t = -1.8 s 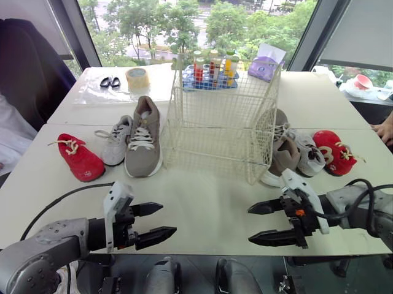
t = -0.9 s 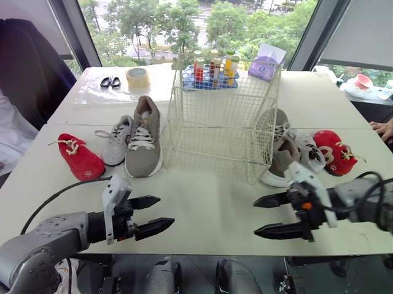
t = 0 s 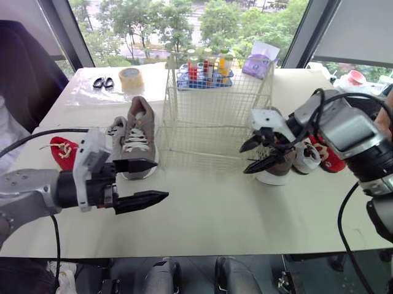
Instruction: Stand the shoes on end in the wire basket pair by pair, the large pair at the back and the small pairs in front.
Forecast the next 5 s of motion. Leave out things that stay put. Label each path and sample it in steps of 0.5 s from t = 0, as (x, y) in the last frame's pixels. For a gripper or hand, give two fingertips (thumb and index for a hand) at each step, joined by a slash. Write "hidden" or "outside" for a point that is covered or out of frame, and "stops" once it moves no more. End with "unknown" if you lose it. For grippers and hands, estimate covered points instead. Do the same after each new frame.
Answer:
white wire basket: (215, 119) (211, 118) (205, 119) (201, 119) (203, 119) (203, 119) (203, 119) (200, 118) stops
large gray sneaker: (271, 146) (271, 146) (271, 146) (271, 146) (271, 146) (271, 146) (269, 143) (316, 31) (218, 28) (181, 38) (168, 39)
large gray sneaker: (139, 140) (136, 140) (136, 140) (136, 140) (136, 140) (136, 140) (136, 140) (132, 140) stops
left gripper: (158, 164)/(170, 194) (160, 165)/(174, 193) (163, 161)/(176, 187) (169, 158)/(183, 181) (184, 166)/(203, 184) (184, 182)/(202, 202) (182, 179)/(199, 199) (154, 117)/(164, 125) (80, 20)/(89, 36) (85, 11)/(95, 20) (104, 21)/(115, 21)
right gripper: (239, 151)/(243, 172) (248, 154)/(247, 160) (237, 140)/(238, 156) (246, 126)/(241, 147) (306, 118)/(281, 125) (279, 144)/(263, 149) (277, 144)/(272, 148) (326, 29)/(323, 30) (259, 6)/(256, 23) (232, 16)/(226, 36) (241, 20)/(228, 34)

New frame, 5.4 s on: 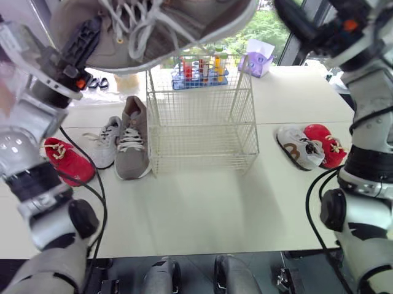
large gray sneaker: (157, 21) (161, 9) (170, 7) (180, 5) (195, 2) (231, 22) (230, 48) (225, 62) (224, 70) (223, 73) (226, 73)
left gripper: (92, 21)/(99, 18) (123, 15)/(128, 9) (133, 31)/(142, 23) (143, 46)/(156, 37) (150, 67)/(169, 61) (136, 108)/(163, 116) (132, 116)/(160, 127) (119, 109)/(147, 117) (101, 99)/(130, 104) (102, 101)/(114, 104) (127, 110)/(134, 115)
right gripper: (310, 0)/(274, 0) (227, 0)/(222, 0) (237, 0)/(232, 0) (247, 0)/(242, 0) (269, 0)/(263, 0) (258, 0)/(254, 0) (241, 30)/(235, 41) (258, 31)/(246, 50) (290, 14)/(272, 40) (248, 77)/(245, 114) (223, 111)/(221, 151)

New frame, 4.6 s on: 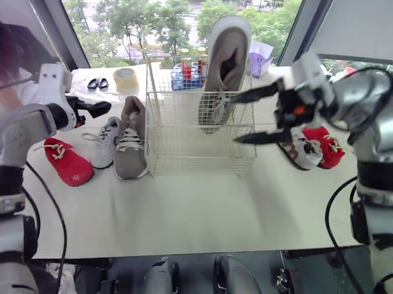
white wire basket: (200, 118) (202, 118) (204, 118) (204, 118) (208, 118) stops
large gray sneaker: (223, 73) (227, 73) (229, 73) (231, 73) (234, 74) (237, 75) (237, 75) (237, 75) (237, 76) stops
large gray sneaker: (131, 140) (132, 138) (134, 136) (111, 69) (150, 31) (184, 26) (187, 51) (187, 72) (187, 73) stops
small white shoe: (299, 148) (302, 149) (303, 149) (303, 149) (305, 151) stops
small white shoe: (105, 143) (106, 141) (108, 140) (110, 140) hidden hidden (119, 140) stops
small red shoe: (323, 146) (326, 148) (327, 148) (327, 148) (330, 150) stops
left gripper: (104, 103)/(111, 105) (133, 112)/(140, 118) (137, 116)/(141, 119) (99, 43)/(103, 46) (133, 10)/(140, 12) (170, 4)/(180, 6) (172, 20)/(188, 28) (158, 42)/(193, 58) (169, 86)/(199, 103) (180, 131)/(205, 147) (189, 166)/(209, 183)
right gripper: (230, 100)/(233, 140) (221, 114)/(218, 154) (221, 115)/(215, 154) (230, 105)/(222, 142) (255, 88)/(240, 123) (272, 77)/(253, 110) (269, 79)/(251, 111) (259, 83)/(243, 114) (287, 107)/(267, 128) (316, 130)/(291, 141) (337, 151)/(309, 154)
hand on the left: outside outside (9, 58)/(0, 46) outside outside (10, 55)/(1, 41) (8, 60)/(0, 48) (9, 61)/(0, 49) (9, 63)/(1, 52) (9, 66)/(3, 54) (8, 68)/(3, 56)

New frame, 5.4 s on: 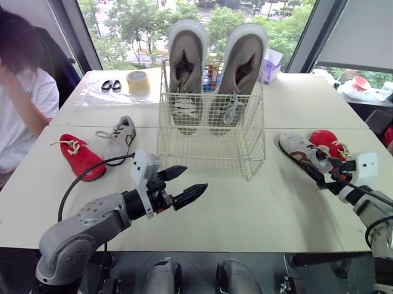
large gray sneaker: (238, 78) (238, 78) (238, 78) (235, 77) (231, 76) stops
large gray sneaker: (187, 76) (187, 76) (187, 76) (184, 76) (181, 75) (178, 75) stops
small white shoe: (305, 153) (305, 154) (305, 154) (303, 148) (302, 143) hidden (227, 0) (206, 7) (157, 3) (148, 0) (173, 9)
small white shoe: (119, 140) (119, 140) (119, 140) (116, 141) (114, 142) (111, 143) (110, 143) (110, 143) (110, 143) (110, 143) hidden
left gripper: (187, 167)/(208, 184) (186, 167)/(207, 183) (191, 174)/(212, 190) (180, 168)/(199, 181) (169, 162)/(186, 173) (128, 67)/(138, 84) (125, 2)/(134, 11) (147, 0)/(155, 0) (107, 0)/(120, 0) (104, 0)/(116, 0) (135, 15)/(144, 12)
right gripper: (328, 158)/(300, 162) (315, 160)/(290, 164) (348, 151)/(317, 157) (335, 149)/(313, 154) (321, 148)/(308, 151) (333, 59)/(323, 60) (290, 0)/(283, 0) (241, 0)/(230, 19) (275, 0)/(245, 24) (260, 0)/(250, 9) (233, 0)/(240, 0)
hand on the left: (7, 69)/(0, 56) (7, 69)/(0, 56) (7, 69)/(0, 56) outside outside outside outside outside outside (4, 61)/(0, 46) (5, 58)/(0, 44)

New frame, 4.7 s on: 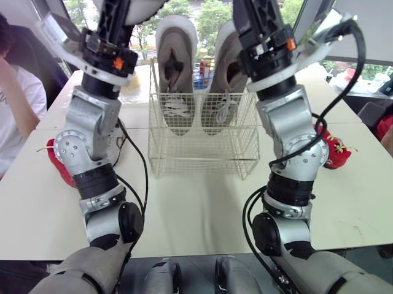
large gray sneaker: (230, 75) (230, 75) (230, 75) (230, 75) (230, 75) (230, 75) (230, 75) (235, 73) (237, 73) stops
large gray sneaker: (177, 74) (177, 74) (177, 74) (177, 74) (177, 74) (177, 74) (177, 74) (181, 72) (182, 71) (182, 71) (186, 72)
small white shoe: (157, 0) (184, 15) (184, 21) (246, 12) (244, 81) (234, 111) (232, 113) (236, 114) (238, 114) stops
small white shoe: (110, 143) hidden (110, 143) (110, 143) (110, 143) (110, 143) (110, 143) (112, 141) (112, 142) (113, 126) (148, 86)
small red shoe: (326, 146) (326, 146) (326, 146) (326, 146) (326, 146) (326, 146) (326, 146) (330, 148) (332, 149) stops
left gripper: (117, 0)/(126, 0) (147, 24)/(156, 21) (150, 32)/(163, 26) (149, 102)/(171, 104) (148, 118)/(171, 120) (139, 116)/(162, 118) (99, 101)/(124, 100) (99, 103)/(110, 105) (114, 123)/(119, 125) (113, 106)/(118, 110) (137, 61)/(146, 63)
right gripper: (236, 0)/(246, 0) (230, 0)/(236, 0) (227, 0)/(233, 0) (295, 0)/(295, 0) (257, 56)/(251, 65) (240, 80)/(232, 104) (259, 59)/(252, 96) (239, 109)/(242, 152) (233, 129)/(236, 171) (240, 126)/(241, 167) (246, 125)/(244, 162)
hand on the left: (4, 61)/(0, 46) (6, 56)/(0, 43) (2, 52)/(0, 40) (6, 52)/(0, 40) (2, 52)/(0, 39) (3, 55)/(0, 42) (4, 59)/(0, 45) (11, 57)/(5, 44) (9, 55)/(2, 45) (10, 50)/(0, 44) (12, 46)/(0, 42)

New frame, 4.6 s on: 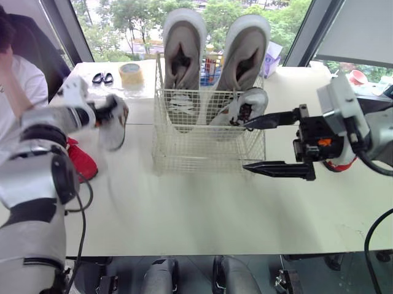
large gray sneaker: (182, 71) (187, 73) (191, 74) (191, 74) (191, 74) (191, 74) (191, 74) (187, 74) (181, 75) (177, 75) (177, 75)
small white shoe: (114, 123) (157, 77) (200, 31) (215, 66) (196, 98) (196, 114) (196, 118) (192, 118) (187, 118) (183, 119) (183, 119)
small red shoe: (332, 149) (335, 150) (338, 152) (338, 152) (338, 152) (338, 152) (334, 151) (333, 145) (332, 136) (319, 121) (259, 78)
left gripper: (112, 101)/(117, 105) (143, 51)/(153, 53) (175, 0)/(189, 0) (195, 58)/(206, 64) (176, 83)/(192, 89) (145, 80)/(173, 91) (168, 113)/(187, 123) (168, 124)/(184, 132) (160, 126)/(175, 134) (152, 117)/(166, 124) (147, 64)/(158, 68)
right gripper: (242, 126)/(242, 167) (247, 125)/(245, 161) (251, 125)/(247, 156) (256, 122)/(250, 153) (256, 123)/(251, 153) (276, 116)/(266, 138) (357, 141)/(329, 146) (364, 144)/(339, 147) (348, 141)/(333, 144) (327, 127)/(318, 134) (282, 73)/(270, 92)
hand on the left: (10, 49)/(0, 44) (13, 45)/(0, 42) (15, 42)/(0, 40) (21, 49)/(3, 49) (12, 29)/(2, 36) (24, 43)/(3, 28) (18, 38)/(2, 37) (13, 42)/(1, 42) (8, 49)/(1, 44) (5, 55)/(0, 46) outside

